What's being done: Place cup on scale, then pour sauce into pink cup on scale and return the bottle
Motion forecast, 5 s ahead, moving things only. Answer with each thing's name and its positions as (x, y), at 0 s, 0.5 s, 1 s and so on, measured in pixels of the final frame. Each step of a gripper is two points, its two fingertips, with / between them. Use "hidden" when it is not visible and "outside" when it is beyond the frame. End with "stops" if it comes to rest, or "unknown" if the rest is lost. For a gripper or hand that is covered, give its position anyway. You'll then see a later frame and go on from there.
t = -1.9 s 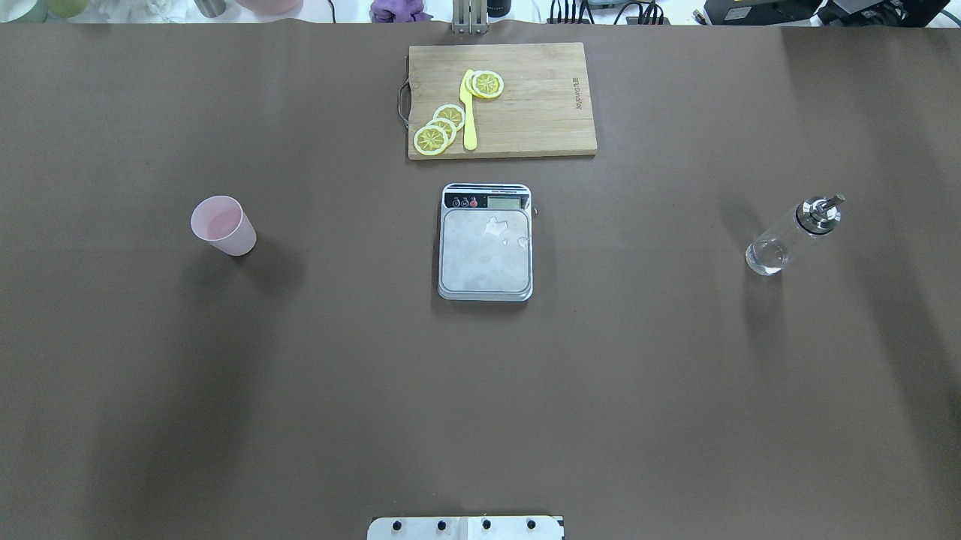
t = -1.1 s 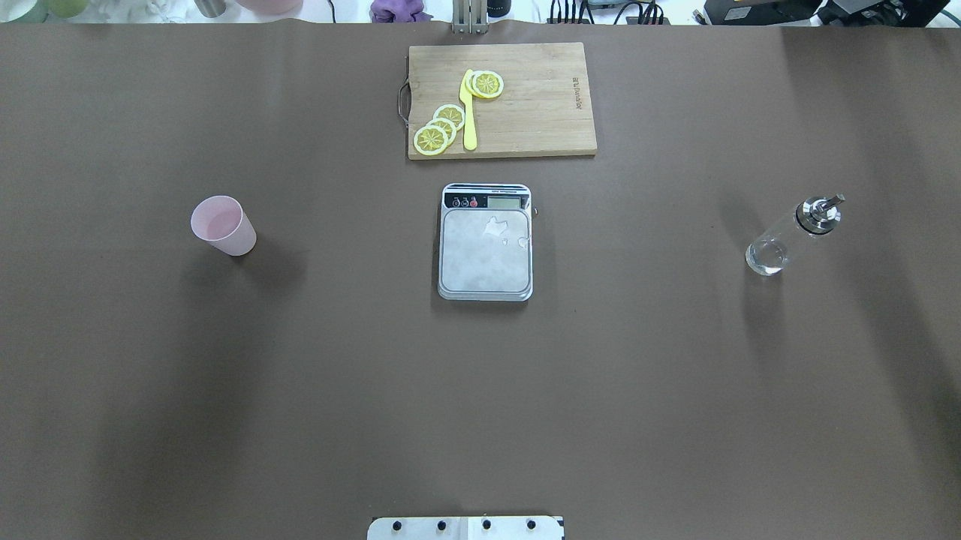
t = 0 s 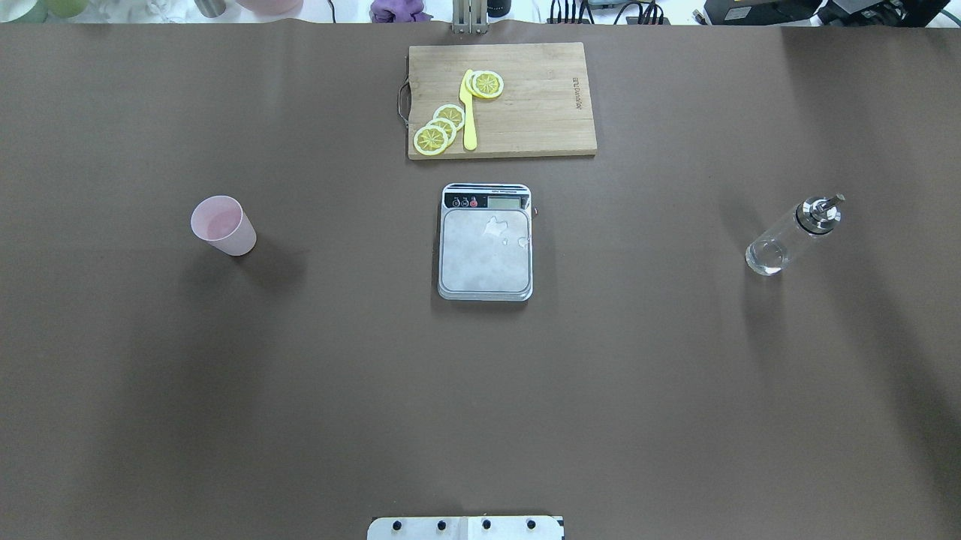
pink plastic cup: (224, 225) (224, 225) (224, 225) (224, 225) (224, 225) (224, 225) (226, 225) (229, 225) (239, 219) (305, 203) (399, 217)
left gripper: outside outside outside (102, 187)/(105, 177) (159, 205)/(163, 195) (199, 210)/(204, 199) (206, 215)/(211, 205) (207, 221)/(211, 212) (216, 216)/(220, 209) (282, 198)/(288, 191) (378, 212)/(386, 206)

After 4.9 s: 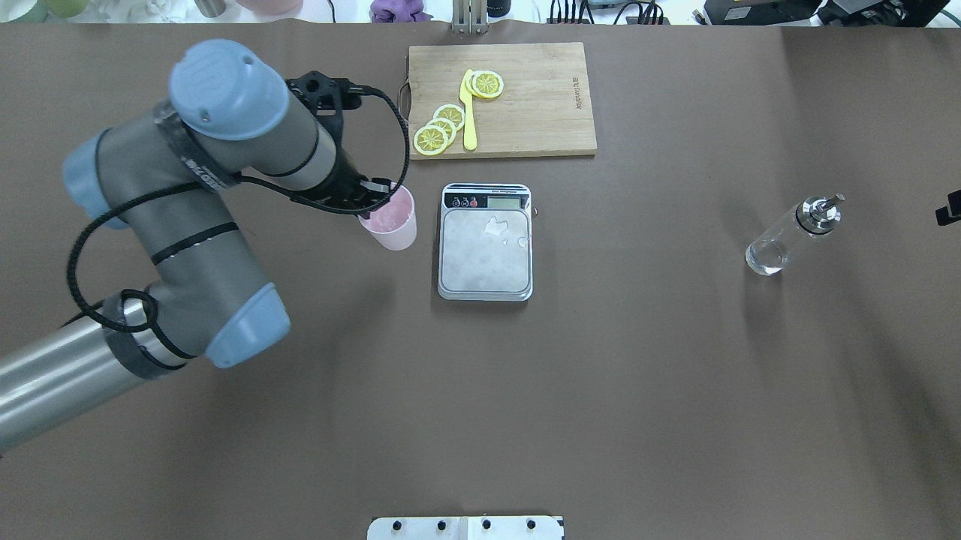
pink plastic cup: (389, 216) (438, 221) (482, 225) (483, 228) (485, 234) stops
left gripper: (368, 212)/(375, 206) (420, 215)/(427, 210) (467, 218)/(475, 215) (468, 221)/(475, 218) (470, 227)/(478, 224) (472, 228)/(480, 225) (471, 230)/(487, 224) (467, 224)/(490, 215) (461, 206)/(486, 197) (369, 181)/(383, 163) (203, 161)/(212, 146)
right gripper: (940, 224)/(937, 210) (939, 224)/(937, 210) (939, 224)/(937, 210) (939, 224)/(935, 210) (939, 224)/(935, 210) (939, 224)/(935, 210) (938, 224)/(935, 210) (935, 221)/(932, 208) (930, 217)/(927, 203) (922, 208)/(920, 195) (892, 216)/(892, 202)

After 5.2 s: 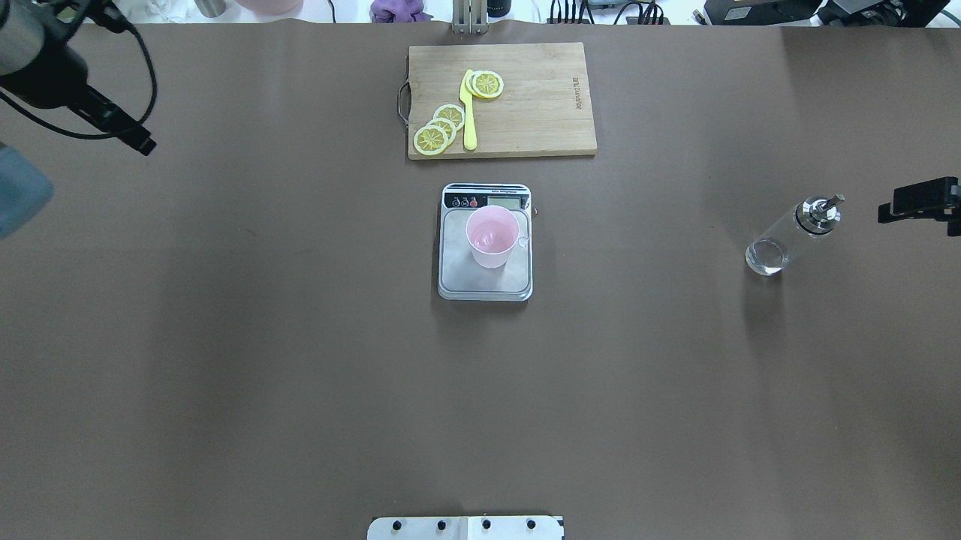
right gripper: (880, 220)/(880, 207) (814, 245)/(819, 225) (777, 266)/(784, 248) (755, 270)/(784, 258) (759, 257)/(798, 262) (762, 251)/(810, 261) (758, 249)/(815, 253) (755, 246)/(817, 246) (758, 243)/(819, 244) (754, 233)/(812, 238) (752, 226)/(808, 233)

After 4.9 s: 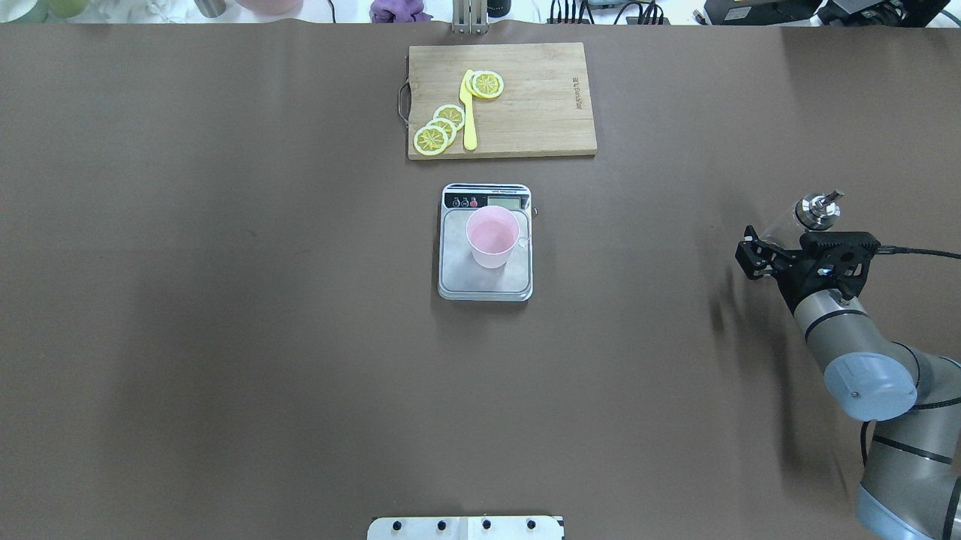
clear glass bottle with metal spout: (791, 233) (792, 229) (793, 223) (791, 221) (784, 217) (779, 212) (766, 206) (766, 210) (756, 207) (744, 193) (692, 189)
right gripper: (751, 228)/(808, 234) (759, 220)/(807, 231) (761, 212)/(808, 226) (758, 210)/(806, 224) (751, 205)/(799, 220) (746, 201)/(794, 216) (733, 195)/(784, 206) (734, 199)/(784, 210) (728, 199)/(778, 204) (720, 189)/(769, 183) (676, 193)/(720, 173)

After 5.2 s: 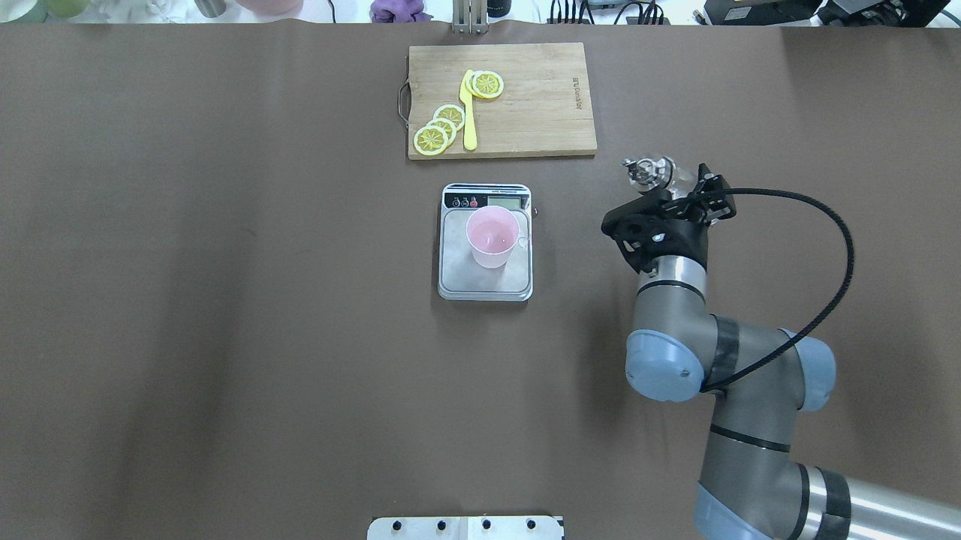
clear glass bottle with metal spout: (674, 187) (645, 194) (630, 190) (617, 182) (605, 173) (605, 157) (609, 145) (610, 139) (606, 142) (597, 151) (597, 159)
right gripper: (661, 195)/(703, 170) (644, 199)/(672, 171) (639, 192)/(656, 162) (629, 181)/(642, 152) (617, 169)/(629, 142) (616, 153)/(628, 126) (619, 140)/(631, 113) (620, 133)/(632, 106) (616, 135)/(628, 108) (608, 143)/(618, 116) (607, 152)/(616, 126)

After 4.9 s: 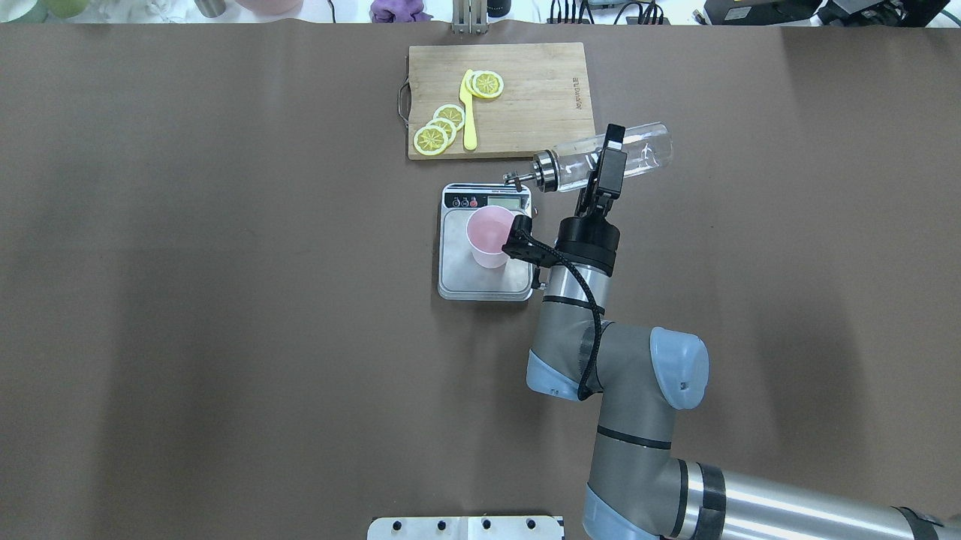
clear glass bottle with metal spout: (596, 159) (599, 158) (597, 145) (612, 129) (623, 120) (630, 117) (630, 114) (634, 115) (639, 116) stops
right gripper: (607, 152)/(616, 126) (609, 151)/(618, 125) (608, 138)/(615, 111) (620, 123)/(627, 96) (629, 114)/(638, 87) (635, 111)/(646, 84) (636, 108)/(646, 81) (638, 109)/(649, 82) (643, 111)/(654, 84) (645, 109)/(658, 82) (649, 108)/(664, 79)

